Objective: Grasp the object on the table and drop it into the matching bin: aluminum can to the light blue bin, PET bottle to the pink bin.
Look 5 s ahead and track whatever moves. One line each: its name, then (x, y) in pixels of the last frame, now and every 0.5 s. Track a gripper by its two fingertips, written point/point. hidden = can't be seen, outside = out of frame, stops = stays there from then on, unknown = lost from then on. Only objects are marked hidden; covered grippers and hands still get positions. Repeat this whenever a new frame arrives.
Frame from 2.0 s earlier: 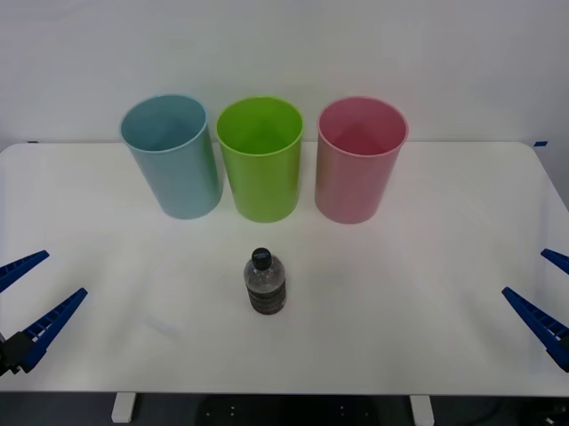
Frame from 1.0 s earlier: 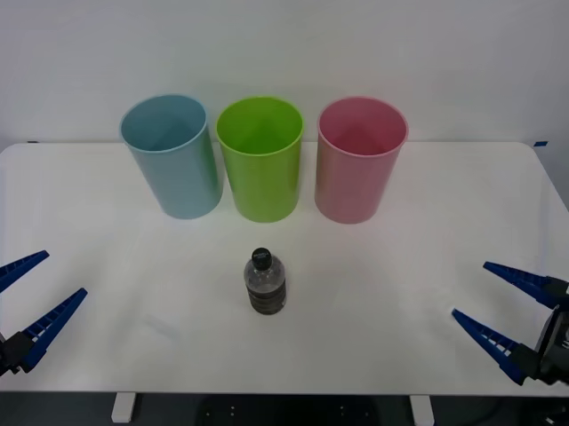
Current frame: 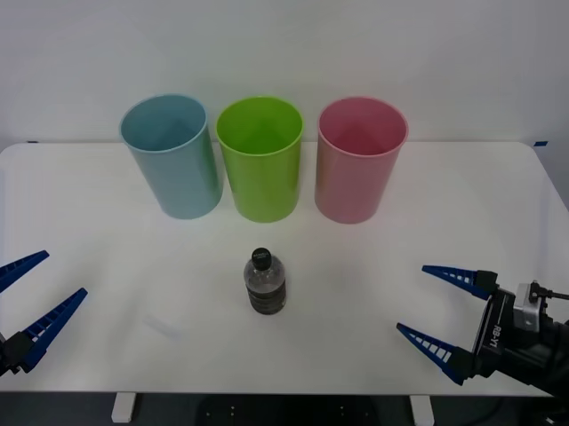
PET bottle with black cap and label: (265, 282) (265, 282) (265, 282) (265, 282) (265, 282) (265, 282) (265, 282) (266, 282) (268, 281) (274, 271) (294, 251)
robot's right gripper: (402, 323)/(425, 271) (364, 314)/(385, 264) (330, 319)/(351, 269) (301, 321)/(325, 270) (279, 319)/(305, 269) (263, 311)/(292, 264) (249, 305)/(277, 260) (248, 305)/(274, 262) (258, 287)/(264, 277) (263, 278)/(268, 270) (281, 257)/(287, 250)

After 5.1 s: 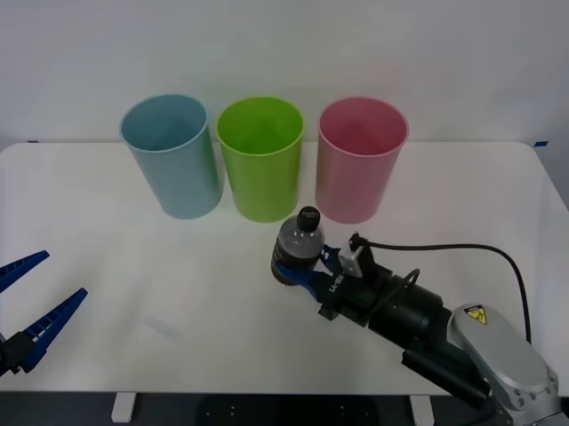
PET bottle with black cap and label: (297, 248) (336, 210) (375, 168) (397, 105) (407, 64) (397, 59) (389, 59) (365, 153) (361, 169) (357, 178) (357, 178)
robot's right gripper: (284, 253)/(291, 246) (319, 217)/(325, 210) (353, 179)/(359, 174) (369, 119)/(376, 115) (383, 77)/(390, 74) (376, 73)/(383, 70) (370, 74)/(378, 70) (354, 81)/(395, 62) (357, 85)/(398, 67) (371, 116)/(415, 91) (398, 175)/(440, 135)

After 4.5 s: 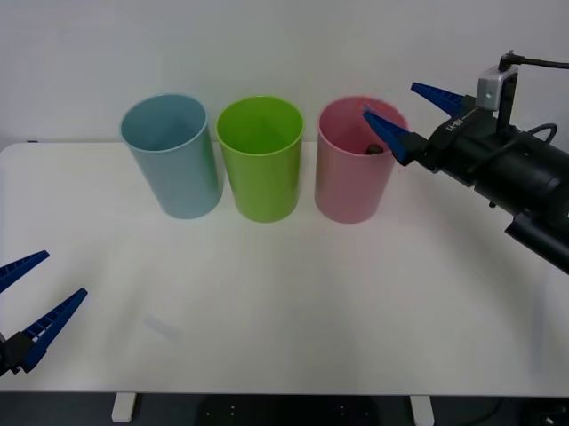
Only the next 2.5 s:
robot's right gripper: (370, 113)/(413, 89) (396, 172)/(438, 132) (423, 228)/(459, 180) (449, 267)/(482, 218) (468, 294)/(502, 249) (468, 303)/(501, 259)

